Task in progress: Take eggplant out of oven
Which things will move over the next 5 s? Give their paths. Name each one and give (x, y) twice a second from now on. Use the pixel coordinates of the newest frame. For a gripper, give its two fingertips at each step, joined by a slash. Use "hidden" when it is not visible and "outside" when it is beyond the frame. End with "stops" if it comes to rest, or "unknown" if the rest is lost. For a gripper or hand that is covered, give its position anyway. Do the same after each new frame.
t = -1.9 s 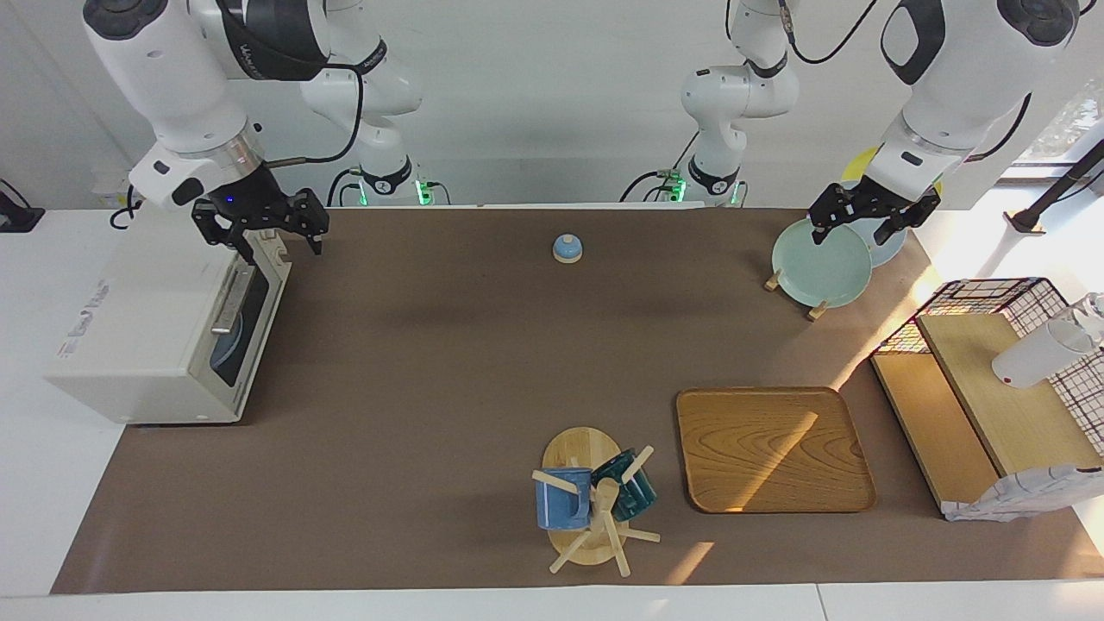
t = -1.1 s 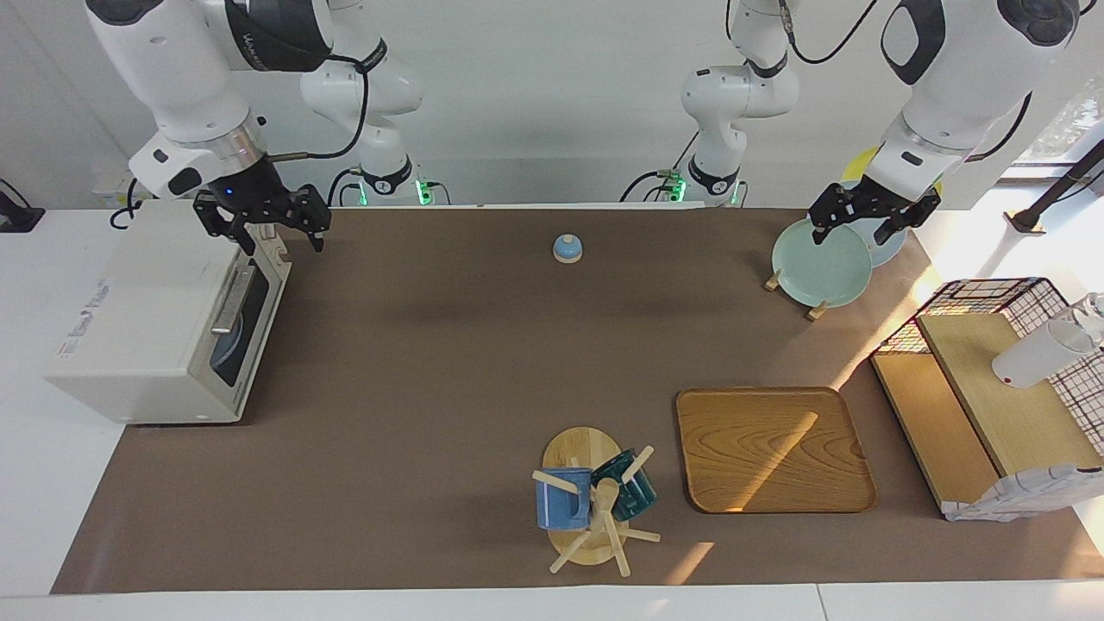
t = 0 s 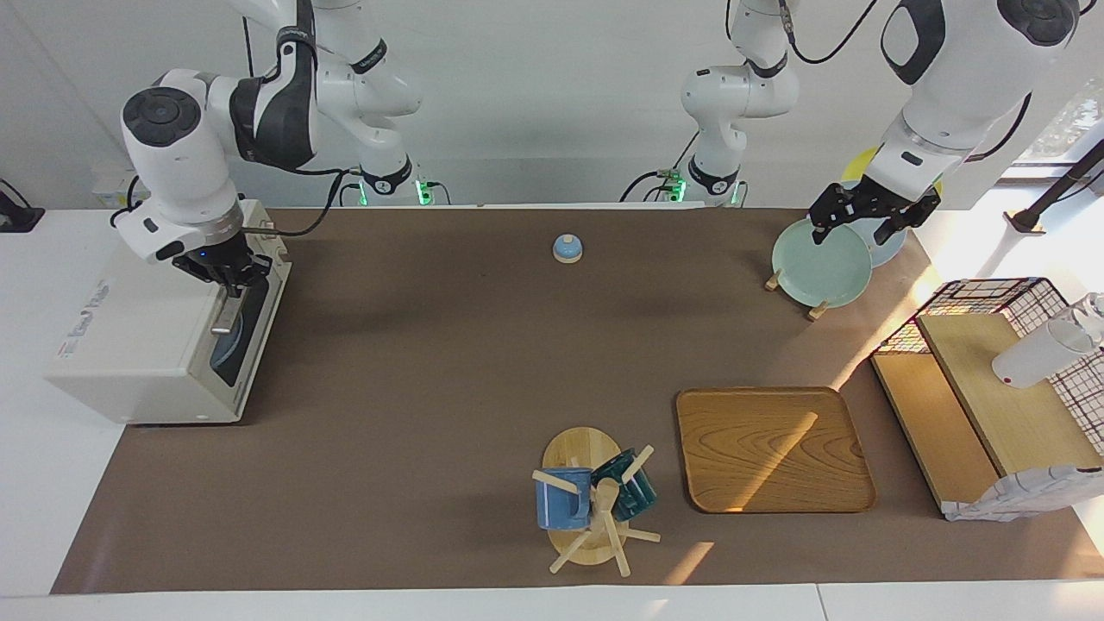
toaster oven door: (245, 324) (245, 324) (249, 324) (276, 335) (297, 346) stops
light blue plate: (242, 338) (242, 338) (242, 338) (242, 338) (242, 338) (242, 338) (242, 338) (242, 338) (242, 338) (244, 338) (312, 341)
dark purple eggplant: hidden hidden hidden hidden (236, 343) (238, 343) (245, 343) (245, 343) (245, 343) (245, 343) (302, 343)
robot's right gripper: (235, 293)/(235, 293) (235, 297)/(236, 297) (258, 302)/(258, 302) (317, 327)/(317, 327) (347, 353)/(347, 353) (349, 358)/(350, 358) (367, 351)/(381, 353) (294, 339)/(333, 342) (279, 335)/(315, 337) (294, 336)/(306, 336) (349, 328)/(350, 328)

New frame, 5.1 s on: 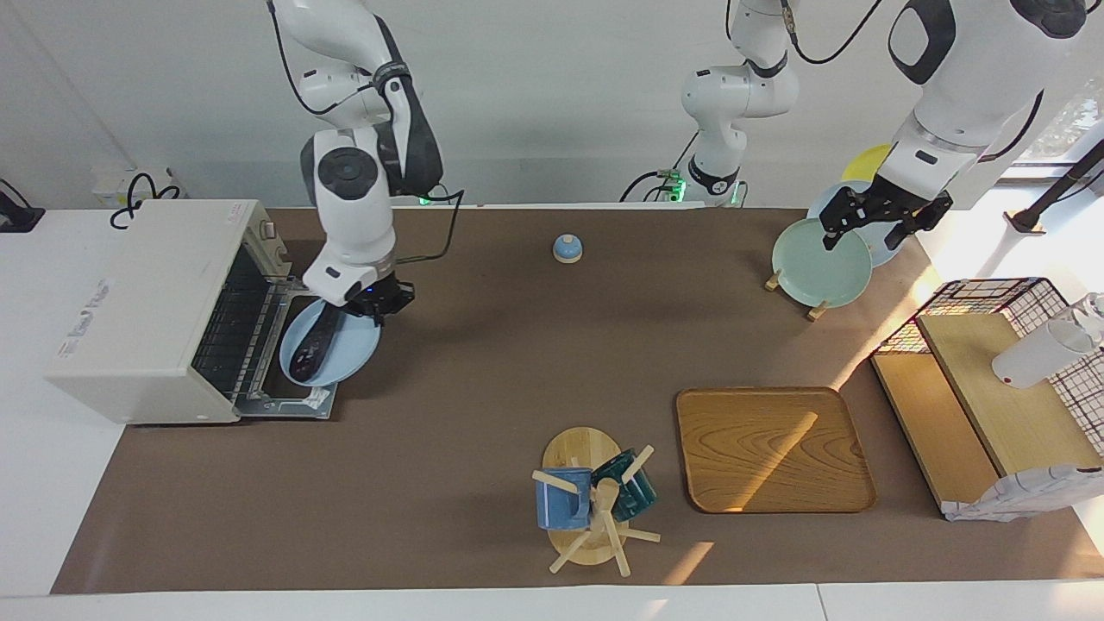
toaster oven door: (300, 350) (300, 350) (300, 350) (300, 350) (300, 350) (300, 350) (300, 350) (300, 350) (300, 349) (293, 344) (279, 335)
light blue plate: (329, 342) (443, 317) (535, 334) (568, 341) stops
dark purple eggplant: (317, 343) (433, 317) (523, 334) (557, 340) stops
robot's left gripper: (832, 246)/(890, 244) (848, 250)/(906, 248) (864, 255)/(922, 252) (877, 258)/(935, 255) (876, 260)/(934, 257) (821, 282)/(879, 285) (682, 333)/(735, 341) (598, 348)/(647, 359) (550, 348)/(595, 362) (539, 341)/(583, 356) (541, 345)/(575, 356)
robot's right gripper: (377, 324)/(378, 324) (485, 301)/(486, 301) (596, 328)/(597, 328) (615, 332)/(617, 332) (575, 340)/(592, 341) (442, 355)/(450, 356) (381, 368)/(383, 368) (368, 365)/(370, 365) (347, 367)/(349, 367) (341, 356)/(343, 356) (291, 324)/(294, 324)

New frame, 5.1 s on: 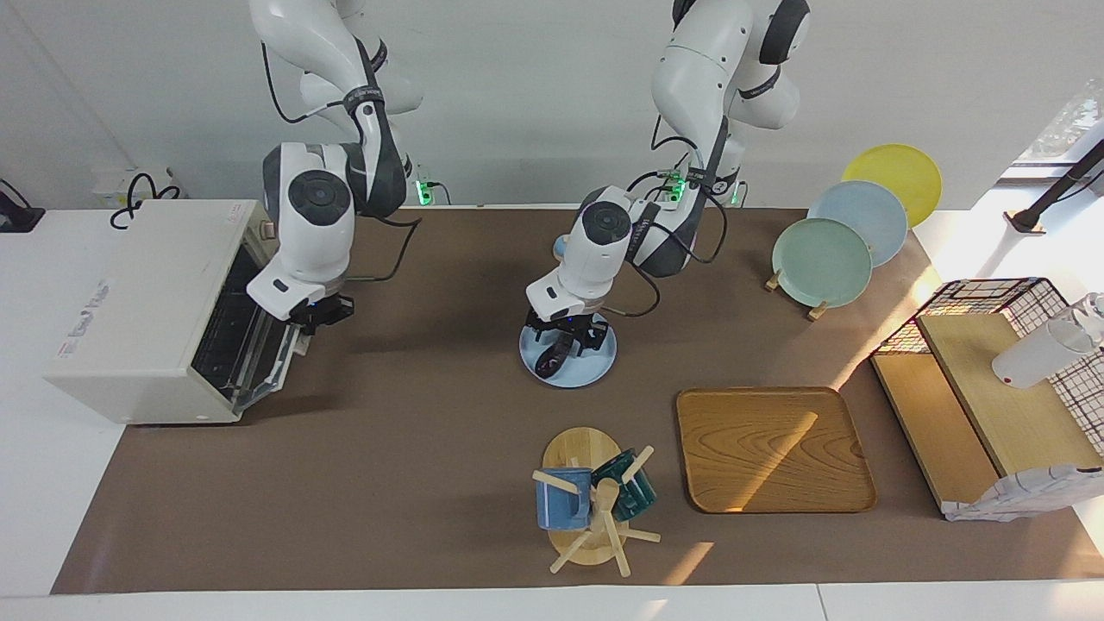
toaster oven door: (276, 333) (246, 324) stops
dark purple eggplant: (559, 345) (564, 352) (614, 364) (710, 396) (779, 436) (790, 451) stops
robot's left gripper: (543, 346)/(576, 357) (560, 355)/(576, 360) (599, 363)/(616, 366) (714, 398)/(732, 397) (785, 448)/(802, 446) (785, 453)/(803, 453) (778, 449)/(826, 449) (819, 372)/(874, 371) (834, 272)/(891, 272) (824, 243)/(880, 241) (818, 236)/(873, 235)
robot's right gripper: (270, 318)/(275, 318) (243, 310)/(251, 310) (245, 277)/(256, 277) (247, 264)/(280, 263) (244, 262)/(305, 258) (251, 262)/(313, 258) stops

